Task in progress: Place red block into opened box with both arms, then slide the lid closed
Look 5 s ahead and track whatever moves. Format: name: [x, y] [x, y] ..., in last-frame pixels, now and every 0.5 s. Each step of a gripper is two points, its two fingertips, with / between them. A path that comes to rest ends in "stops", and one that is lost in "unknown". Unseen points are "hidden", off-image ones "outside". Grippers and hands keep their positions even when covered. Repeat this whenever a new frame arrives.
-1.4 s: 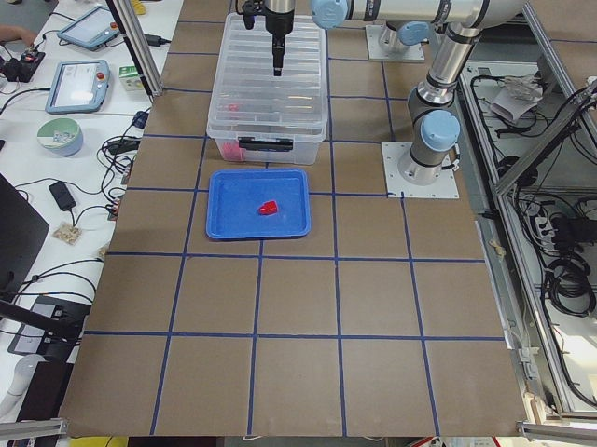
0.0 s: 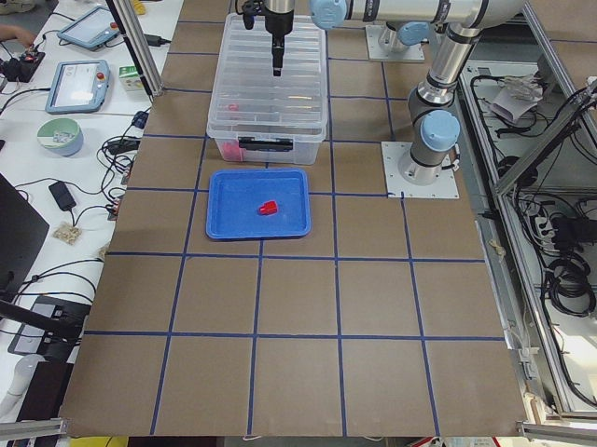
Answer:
clear ribbed plastic lid: [271, 70] [271, 68] [271, 67] [271, 61] [272, 51] [273, 42] [273, 37] stops
left gripper: [277, 76]/[278, 72] [277, 76]/[278, 72] [277, 76]/[278, 72] [277, 76]/[278, 72] [277, 76]/[278, 71] [277, 76]/[278, 71] [277, 75]/[278, 71] [277, 75]/[278, 71] [277, 75]/[278, 71] [275, 115]/[276, 110] [274, 156]/[275, 151]

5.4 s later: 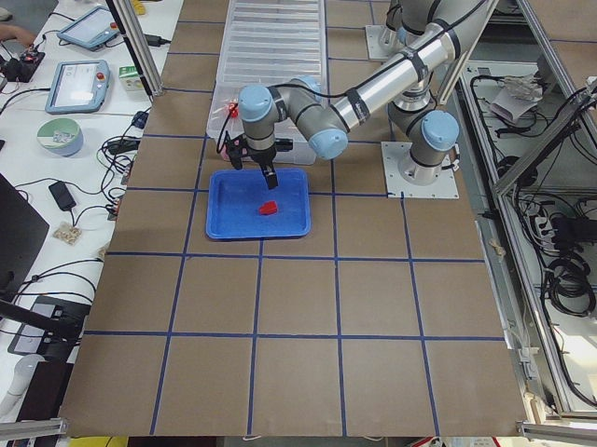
red block: [268, 208] [267, 207] [266, 206] [266, 206] [265, 173] [265, 139] [266, 114] [274, 125] [279, 132] stops
left gripper: [272, 188]/[273, 183] [272, 195]/[272, 189] [272, 202]/[271, 196] [272, 208]/[271, 203] [271, 177]/[270, 171] [270, 143]/[269, 138] [270, 119]/[269, 113] [279, 130]/[278, 124] [282, 134]/[281, 129] [274, 132]/[274, 127] [270, 108]/[270, 102]

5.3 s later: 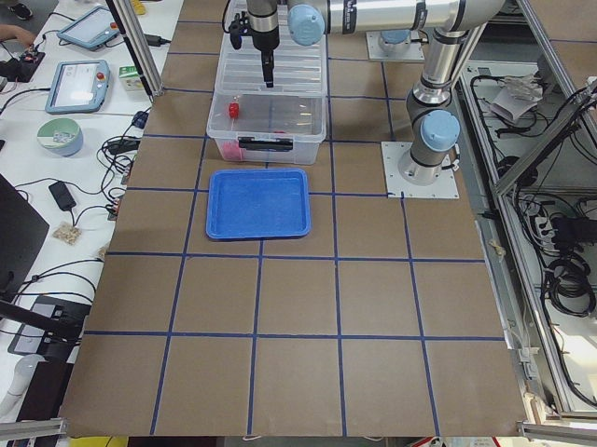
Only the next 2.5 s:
clear ribbed plastic lid: [272, 43] [271, 56] [271, 68] stops
left gripper: [270, 88]/[270, 82] [272, 81]/[272, 76] [274, 74]/[274, 70] stops

